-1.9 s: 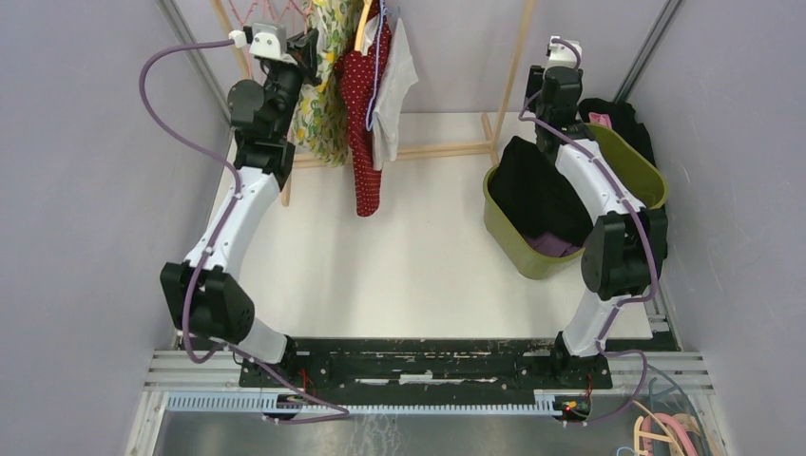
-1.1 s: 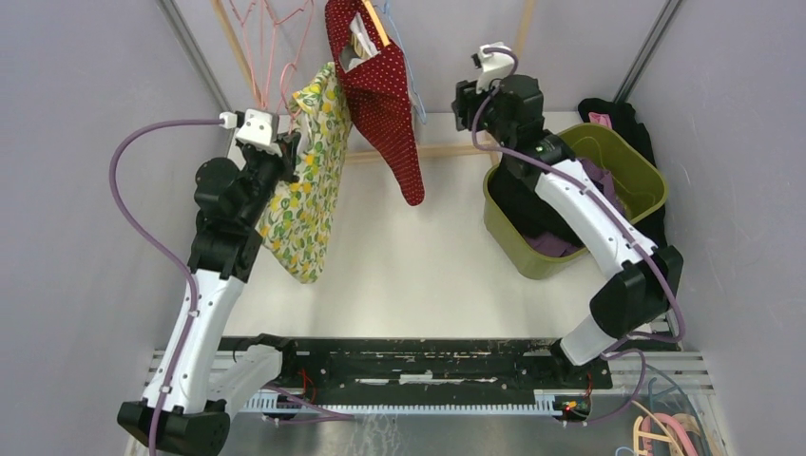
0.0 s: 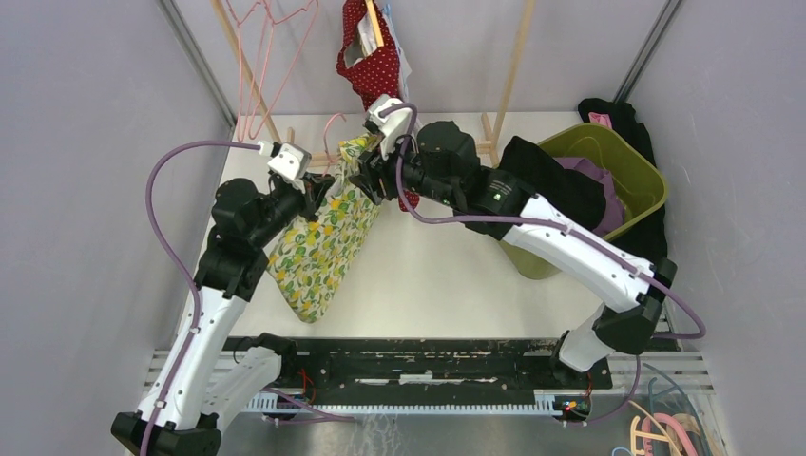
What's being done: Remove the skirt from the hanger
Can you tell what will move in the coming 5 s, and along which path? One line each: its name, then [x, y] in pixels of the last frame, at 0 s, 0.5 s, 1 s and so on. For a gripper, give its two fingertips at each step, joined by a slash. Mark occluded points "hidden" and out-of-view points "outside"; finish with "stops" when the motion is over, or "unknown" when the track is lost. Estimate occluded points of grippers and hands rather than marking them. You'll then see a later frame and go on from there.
pink wire hanger: [327, 174] [326, 174] [324, 174] [321, 173] [319, 173] [319, 174] [318, 176] [316, 178] [315, 181] [312, 182] [306, 184]
robot's left gripper: [333, 177]/[333, 177] [335, 176]/[335, 176] [333, 177]/[333, 177] [328, 174]/[328, 174] [326, 176]/[326, 176] [326, 176]/[326, 176] [325, 175]/[325, 175] [324, 175]/[324, 175] [320, 185]/[320, 185] [312, 192]/[312, 192] [300, 197]/[300, 197]
robot's right gripper: [350, 176]/[367, 158] [336, 179]/[352, 163] [332, 173]/[349, 158] [345, 161]/[347, 159] [344, 159]/[344, 159] [337, 157]/[354, 145] [329, 162]/[349, 150] [343, 157]/[343, 157] [348, 155]/[348, 155] [360, 135]/[360, 135] [353, 136]/[353, 136]

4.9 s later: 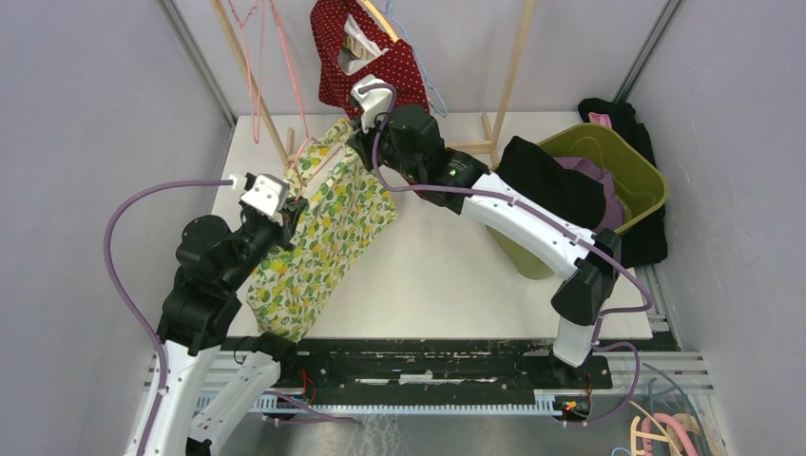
lemon-print skirt: [319, 234] [312, 232] [318, 222] [350, 202] [385, 198] [442, 151] [477, 115] [481, 111] [489, 106] stops
pink wire hanger: [307, 184] [301, 184] [301, 158] [308, 90] [323, 93] [304, 78] [293, 74] [286, 87] [271, 104] [286, 116] [299, 114]
robot's left gripper: [303, 198]/[303, 198] [295, 198]/[295, 198] [284, 184]/[284, 184] [296, 127]/[296, 127] [302, 107]/[302, 107] [278, 112]/[278, 112] [280, 94]/[280, 94] [289, 81]/[289, 81] [263, 106]/[263, 106] [277, 127]/[277, 127] [288, 126]/[288, 126]
robot's right gripper: [354, 136]/[354, 136] [356, 128]/[356, 128] [380, 109]/[380, 109] [415, 118]/[415, 118] [404, 129]/[404, 129] [451, 66]/[451, 66] outside outside outside outside outside

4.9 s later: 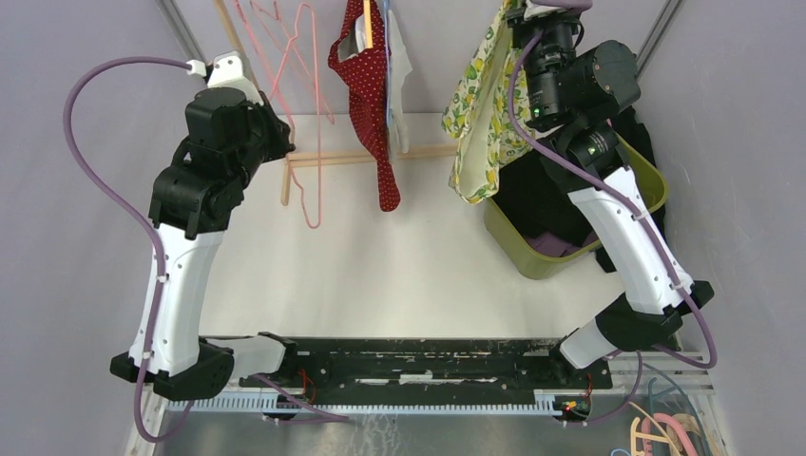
lemon-print skirt: [492, 110] [496, 109] [502, 108] [509, 108] [512, 105] [508, 105] [509, 105] [506, 105] stops
pink wire hanger: [297, 117] [310, 97] [318, 76] [324, 53] [325, 34] [315, 25] stops
robot's left gripper: [286, 127]/[286, 127] [304, 97]/[304, 97] [312, 86]/[312, 86] [316, 53]/[316, 53] [317, 37]/[317, 37] [304, 28]/[304, 28] [307, 30]/[307, 30] [305, 34]/[305, 34] [298, 26]/[298, 26] [312, 24]/[312, 24] [307, 27]/[307, 27]

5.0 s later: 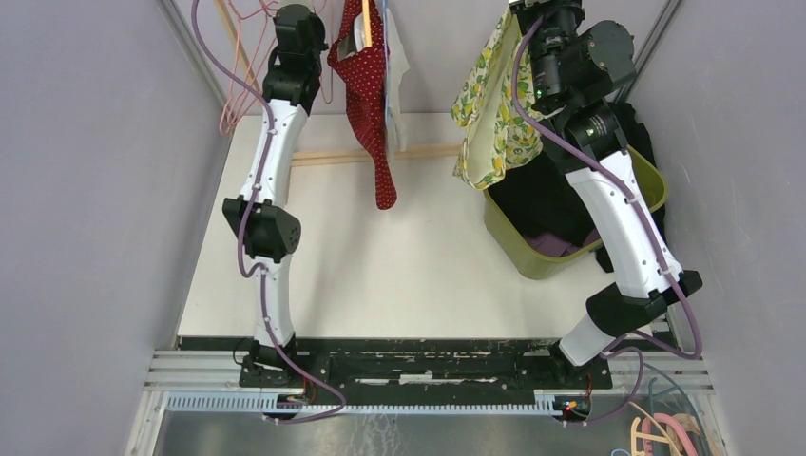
lemon-print skirt: [501, 105] [507, 118] [544, 127] [557, 151] [558, 174] [552, 185] [548, 191] [547, 191] [548, 192] [559, 199] [561, 194]
pink wire hanger: [312, 28] [311, 40] [302, 45] [304, 46] [308, 49] [310, 50] [309, 52] [309, 52] [309, 52] [305, 52] [299, 49]
robot's left gripper: [308, 27]/[308, 27] [303, 42]/[303, 42] [294, 45]/[294, 45] [296, 48]/[296, 48] [301, 52]/[301, 52] stops
robot's right gripper: outside outside [642, 4]/[642, 4] [694, 85]/[694, 85] [690, 121]/[690, 121] [592, 174]/[592, 174] [549, 202]/[549, 202] [557, 156]/[566, 161] [548, 156]/[548, 156] [544, 198]/[544, 198] [562, 145]/[562, 145]

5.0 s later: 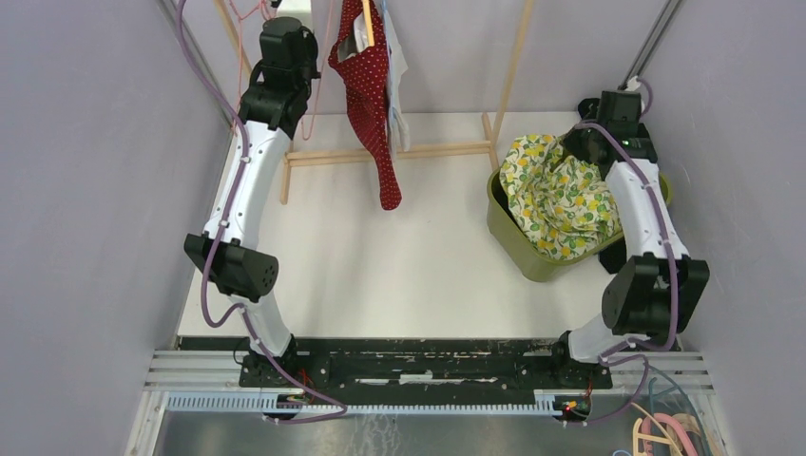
pink wire hanger: [300, 49] [291, 44] [281, 38] [276, 38] [275, 37] [272, 37] [271, 37] [272, 38] [266, 41] [259, 47] [252, 49]
robot's left gripper: [300, 53]/[300, 53] [300, 48]/[300, 48] [296, 43]/[296, 43] [293, 42]/[293, 42] [291, 43]/[291, 43] [292, 32]/[292, 32] [302, 34]/[302, 34] [304, 50]/[304, 50] [285, 45]/[285, 45] [281, 46]/[281, 46] [278, 49]/[278, 49]
robot's right gripper: [563, 143]/[563, 143] [561, 65]/[561, 65] [489, 50]/[492, 50] [450, 65]/[453, 64] [428, 74]/[431, 73] [428, 80]/[431, 79] [430, 78]/[432, 77] [436, 83]/[437, 83] [434, 141]/[434, 141] [444, 123]/[444, 123] [444, 130]/[444, 130]

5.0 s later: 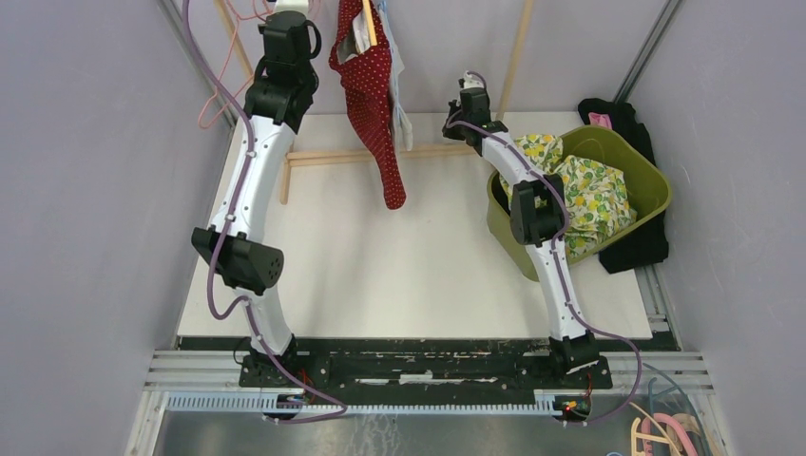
robot's left gripper: [277, 49]/[277, 49] [277, 49]/[277, 49] [268, 58]/[268, 58] [256, 62]/[256, 62] [266, 62]/[266, 62] [285, 54]/[285, 54] [280, 39]/[280, 39] [291, 32]/[291, 32] [292, 35]/[292, 35] [289, 30]/[289, 30] [284, 14]/[284, 14]
robot's right gripper: [445, 130]/[445, 130] [447, 127]/[447, 127] [445, 139]/[445, 139] [440, 152]/[440, 152] [441, 154]/[441, 154] [438, 163]/[438, 163] [440, 156]/[440, 156] [443, 137]/[443, 137] [450, 120]/[450, 120] stops

